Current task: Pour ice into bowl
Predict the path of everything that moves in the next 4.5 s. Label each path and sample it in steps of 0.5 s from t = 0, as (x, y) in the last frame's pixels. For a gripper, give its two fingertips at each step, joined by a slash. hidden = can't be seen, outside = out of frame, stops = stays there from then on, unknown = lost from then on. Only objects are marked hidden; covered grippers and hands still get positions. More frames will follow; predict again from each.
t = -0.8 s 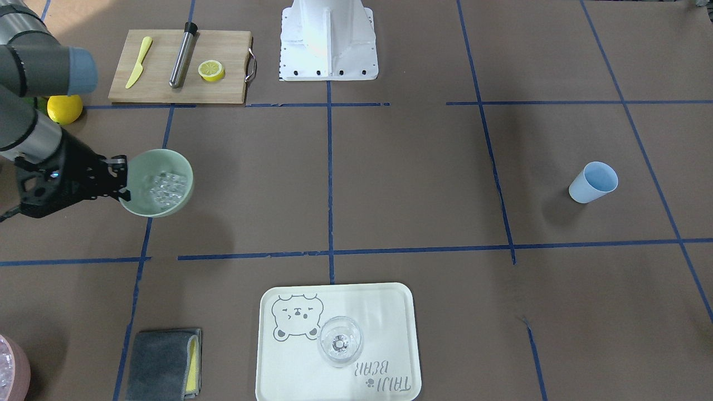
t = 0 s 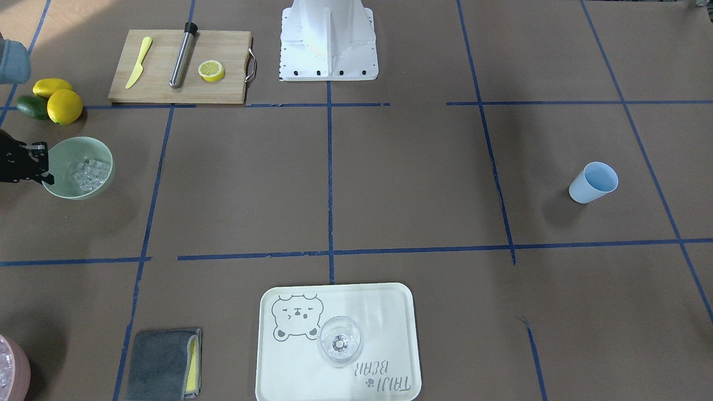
robot's right gripper: (53, 183)/(51, 183) (47, 190)/(45, 191) (43, 192)/(22, 201) outside outside outside outside outside stops

